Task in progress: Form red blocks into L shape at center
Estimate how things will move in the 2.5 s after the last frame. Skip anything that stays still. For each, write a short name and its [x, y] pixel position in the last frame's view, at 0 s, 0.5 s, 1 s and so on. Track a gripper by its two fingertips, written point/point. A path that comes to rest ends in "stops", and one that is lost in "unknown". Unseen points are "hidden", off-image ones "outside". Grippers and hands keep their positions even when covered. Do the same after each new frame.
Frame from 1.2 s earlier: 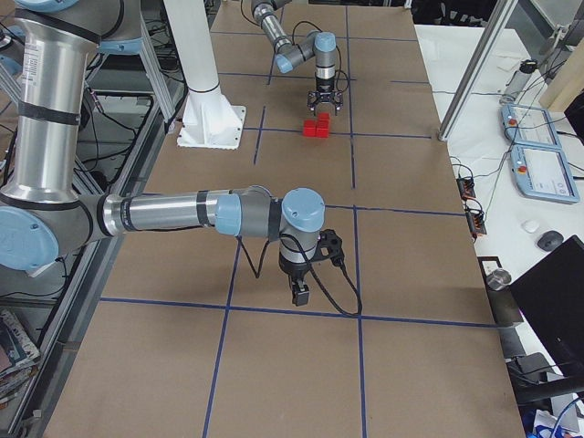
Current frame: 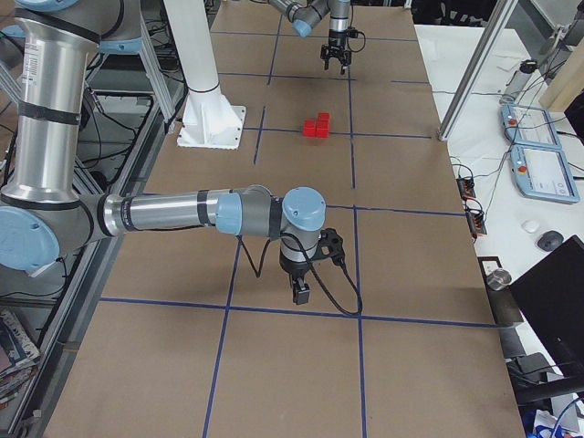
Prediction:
robot's left gripper: [326, 72]/[341, 77] [327, 49]/[331, 56] [332, 12]/[330, 20] outside/[318, 3] stops

